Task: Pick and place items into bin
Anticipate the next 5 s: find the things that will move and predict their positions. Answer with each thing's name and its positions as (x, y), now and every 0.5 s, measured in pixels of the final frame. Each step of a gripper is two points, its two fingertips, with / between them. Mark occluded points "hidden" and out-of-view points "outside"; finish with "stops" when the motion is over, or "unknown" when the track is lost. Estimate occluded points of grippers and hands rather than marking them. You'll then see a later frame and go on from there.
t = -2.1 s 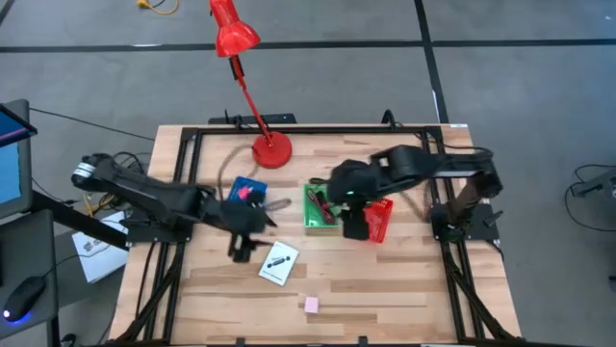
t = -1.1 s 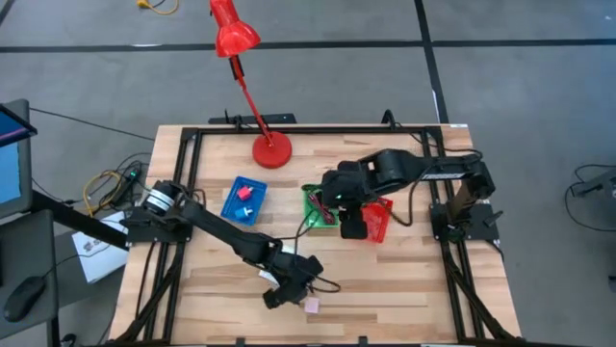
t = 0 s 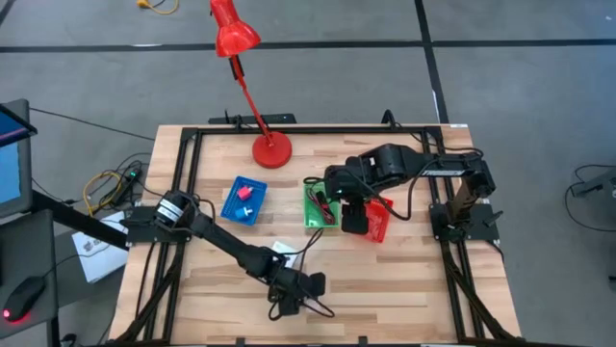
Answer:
robot's left gripper: (315, 298)/(303, 300) (314, 293)/(302, 296) (314, 288)/(302, 290) (301, 274)/(290, 282) (284, 249)/(276, 263) (267, 220)/(263, 237) (260, 215)/(256, 232) (257, 213)/(254, 229) (257, 213)/(254, 230) (257, 211)/(254, 228) (257, 216)/(252, 232)
robot's right gripper: (343, 211)/(344, 199) (343, 208)/(344, 196) (346, 226)/(346, 214) (348, 305)/(343, 291) (331, 325)/(328, 313) (335, 317)/(333, 310) (316, 305)/(313, 299) (316, 302)/(312, 296) (316, 301)/(311, 295) (316, 301)/(311, 295) (311, 294)/(306, 289)

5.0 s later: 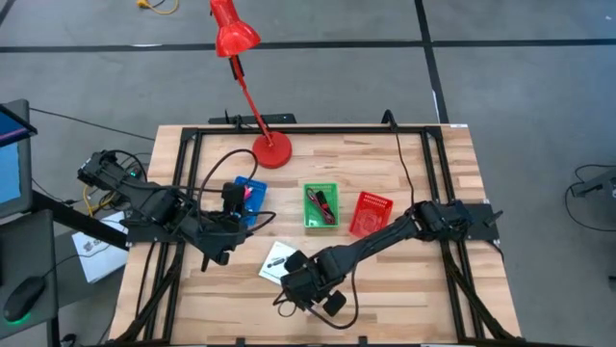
light pink cube: (307, 306) (307, 306) hidden hidden hidden hidden hidden hidden hidden hidden (243, 189)
robot's left gripper: (257, 216)/(252, 232) (257, 216)/(252, 232) (257, 216)/(252, 232) (257, 216)/(252, 232) (257, 216)/(252, 232) (257, 216)/(252, 232) (257, 216)/(252, 232) (257, 216)/(252, 232) (257, 216)/(252, 232) (242, 164)/(246, 180) (222, 156)/(228, 174)
robot's right gripper: (311, 294)/(306, 289) (308, 294)/(303, 289) (311, 314)/(298, 299) (305, 322)/(292, 308) (308, 319)/(296, 305) (311, 317)/(299, 303) (310, 315)/(299, 301) (309, 313)/(301, 302) (308, 310)/(300, 299) (273, 258)/(268, 247) (238, 194)/(238, 181)

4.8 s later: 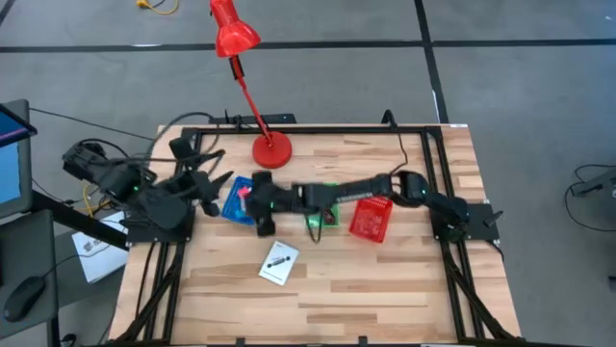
robot's left gripper: (226, 153)/(233, 170) (222, 160)/(227, 179) (225, 163)/(230, 181) (234, 182)/(236, 200) (255, 215)/(254, 232) (261, 248)/(262, 264) (222, 233)/(226, 249) (212, 206)/(217, 219) (238, 236)/(237, 250) (255, 229)/(257, 241) (280, 255)/(281, 257)
robot's right gripper: (245, 212)/(243, 199) (244, 192)/(244, 179) (243, 196)/(243, 187) (258, 201)/(257, 192) (307, 234)/(305, 226) (324, 247)/(322, 239) (344, 204)/(344, 196) (363, 202)/(362, 192) (361, 238)/(359, 230) (366, 229)/(363, 222) (348, 236)/(347, 229)

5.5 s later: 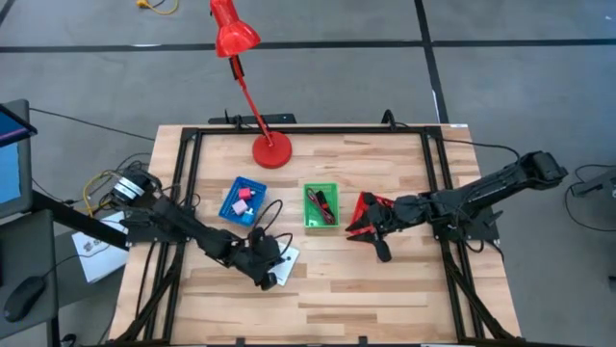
white booklet: (280, 263) (284, 268) (287, 272) (290, 275) stops
robot's left gripper: (282, 260)/(282, 260) (294, 278)/(294, 278) (292, 287)/(292, 287) (285, 289)/(285, 289) (280, 291)/(279, 294) (282, 285)/(280, 296) (280, 286)/(278, 296) (284, 285)/(282, 297) stops
robot's right gripper: (346, 238)/(345, 231) (342, 235)/(341, 229) (318, 256)/(316, 249) (298, 261)/(297, 255) (299, 263)/(298, 257) stops

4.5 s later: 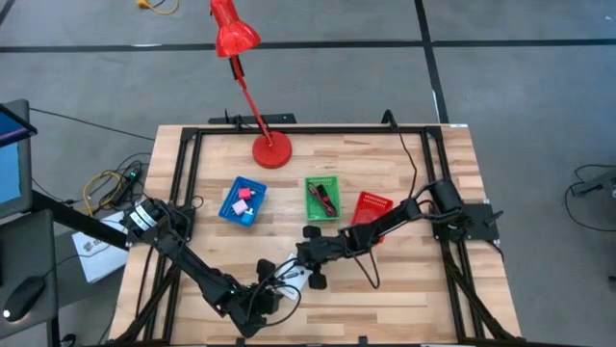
white booklet: (293, 277) (293, 277) (293, 276) (294, 275) (292, 269) (292, 268) (292, 268) (296, 266) (316, 253) (335, 241) (353, 232)
robot's left gripper: (285, 284)/(283, 295) (285, 284)/(283, 295) (285, 284)/(283, 295) (288, 284)/(286, 295) (286, 280)/(284, 291) (287, 280)/(284, 289) (290, 272)/(285, 280) (294, 262)/(292, 269) (292, 272)/(292, 274) (300, 250)/(300, 251) (356, 226)/(356, 229)
robot's right gripper: (294, 265)/(294, 265) (296, 261)/(296, 261) (300, 258)/(300, 258) (304, 257)/(304, 257) (302, 252)/(302, 252) (303, 254)/(303, 254) (303, 255)/(303, 255) (298, 260)/(298, 260) (288, 261)/(288, 261) (319, 235)/(319, 235) (382, 207)/(382, 207)

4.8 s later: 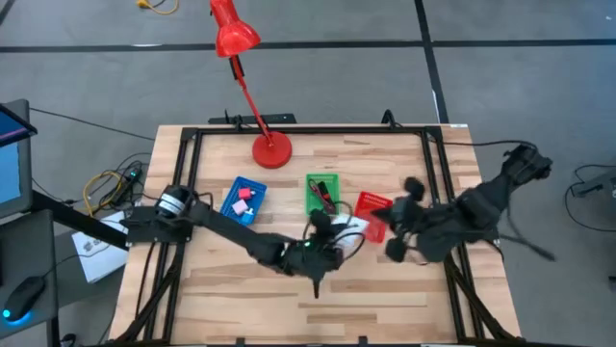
white booklet: (346, 234) (362, 229) (367, 224) stops
robot's left gripper: (342, 226)/(342, 228) (367, 217)/(366, 218) (367, 221)/(366, 223) (364, 210)/(362, 215) (364, 218)/(361, 223) (362, 230)/(359, 235) (352, 219)/(348, 224) (271, 136)/(273, 145) (228, 173)/(228, 180) (240, 192)/(240, 198) (223, 199)/(222, 206)
robot's right gripper: (368, 214)/(368, 214) (379, 207)/(379, 207) (375, 210)/(375, 210) (375, 211)/(375, 211) (375, 211)/(375, 211) (375, 212)/(375, 212) (378, 212)/(378, 212) (402, 203)/(402, 203) (407, 204)/(407, 204) (408, 220)/(408, 220) (400, 219)/(400, 219)

